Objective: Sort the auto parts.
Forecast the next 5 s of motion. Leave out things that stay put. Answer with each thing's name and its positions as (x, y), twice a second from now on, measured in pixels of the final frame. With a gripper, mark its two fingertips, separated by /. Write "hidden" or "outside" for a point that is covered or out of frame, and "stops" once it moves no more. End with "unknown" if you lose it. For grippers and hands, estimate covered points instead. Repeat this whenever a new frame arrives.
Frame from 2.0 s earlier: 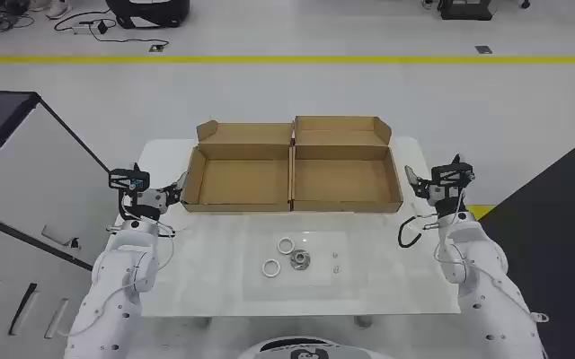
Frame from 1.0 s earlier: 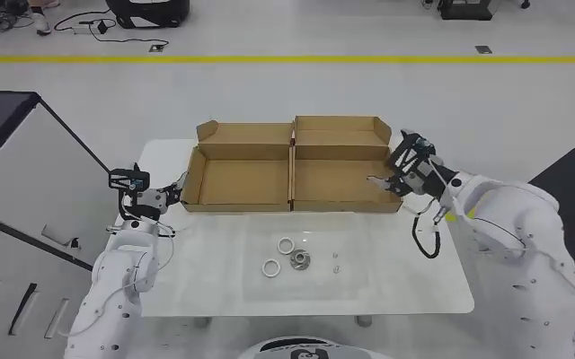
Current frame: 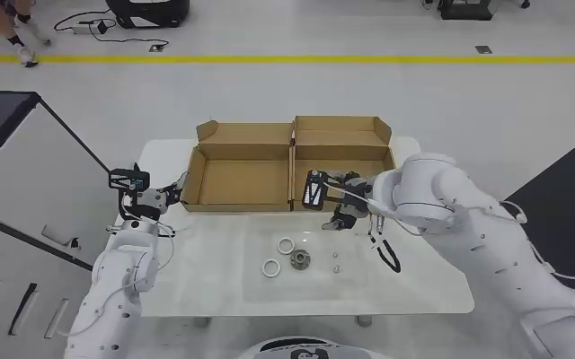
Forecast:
robot's right gripper: (324, 233)/(335, 174) (333, 253)/(337, 195) (338, 273)/(339, 217) (339, 278)/(341, 223) (334, 268)/(335, 235) (334, 271)/(335, 248) (335, 276)/(336, 252) (335, 277)/(336, 254) stops

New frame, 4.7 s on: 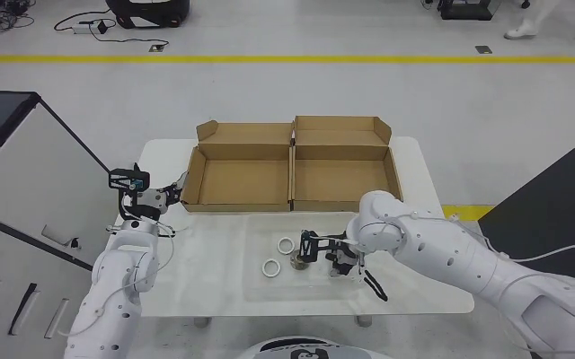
small silver bolt: hidden hidden hidden hidden (326, 246) (328, 233) (331, 220) (320, 218) (333, 201) (357, 190) (367, 186)
robot's right gripper: (334, 276)/(334, 257) (334, 274)/(334, 259) (334, 266)/(334, 266) (328, 255)/(328, 255) (327, 242)/(327, 242) (332, 219)/(332, 219) (330, 214)/(330, 214) (317, 216)/(317, 216) (325, 192)/(325, 192) (364, 176)/(364, 175) (365, 174)/(364, 174)

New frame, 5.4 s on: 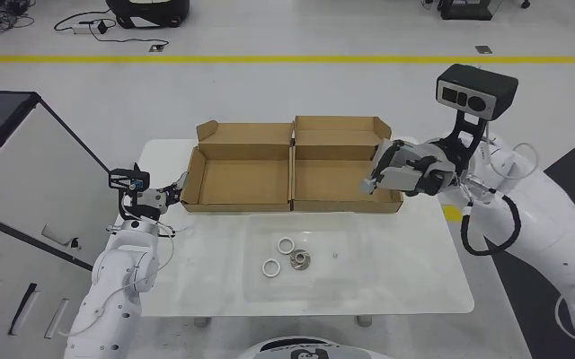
small silver bolt: (367, 186) (367, 186) (398, 195) (367, 191) (401, 198) (424, 191) (388, 174) (376, 154) (373, 140) (362, 129) (353, 141)
robot's right gripper: (365, 174)/(364, 174) (365, 174)/(364, 174) (395, 182)/(393, 181) (362, 178)/(361, 178) (396, 185)/(394, 184) (421, 178)/(420, 177) (395, 173)/(394, 173) (370, 138)/(369, 138) (376, 135)/(376, 135) (361, 121)/(361, 120) (354, 144)/(354, 143)

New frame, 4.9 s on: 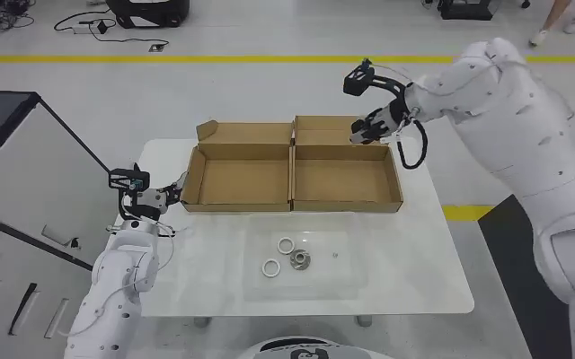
small silver bolt: (353, 141) hidden hidden hidden hidden hidden hidden hidden (352, 183) hidden hidden
robot's right gripper: (354, 139)/(354, 139) (356, 158)/(356, 158) (368, 158)/(369, 158) (370, 166)/(370, 166) (360, 170)/(361, 170) (354, 177)/(354, 176) (352, 183)/(352, 182) (340, 184)/(363, 162) (335, 172)/(356, 138) (327, 193)/(344, 147) (336, 223)/(343, 168)

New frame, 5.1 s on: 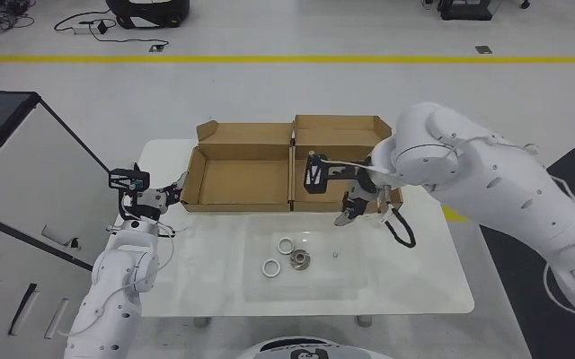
robot's right gripper: (338, 229)/(344, 172) (343, 246)/(342, 190) (330, 253)/(332, 200) (331, 270)/(333, 217) (329, 275)/(333, 227) (335, 273)/(339, 240) (334, 266)/(339, 242) stops

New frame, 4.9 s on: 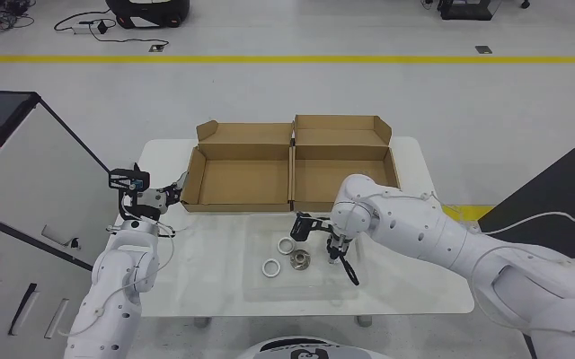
robot's right gripper: (332, 263)/(338, 244) (334, 264)/(340, 246) (335, 262)/(340, 245) (334, 260)/(339, 246) (334, 259)/(338, 248) (336, 251)/(336, 251) (328, 239)/(328, 238) (315, 244)/(315, 244) (321, 226)/(321, 225) (319, 213)/(319, 212) (293, 213)/(293, 212)

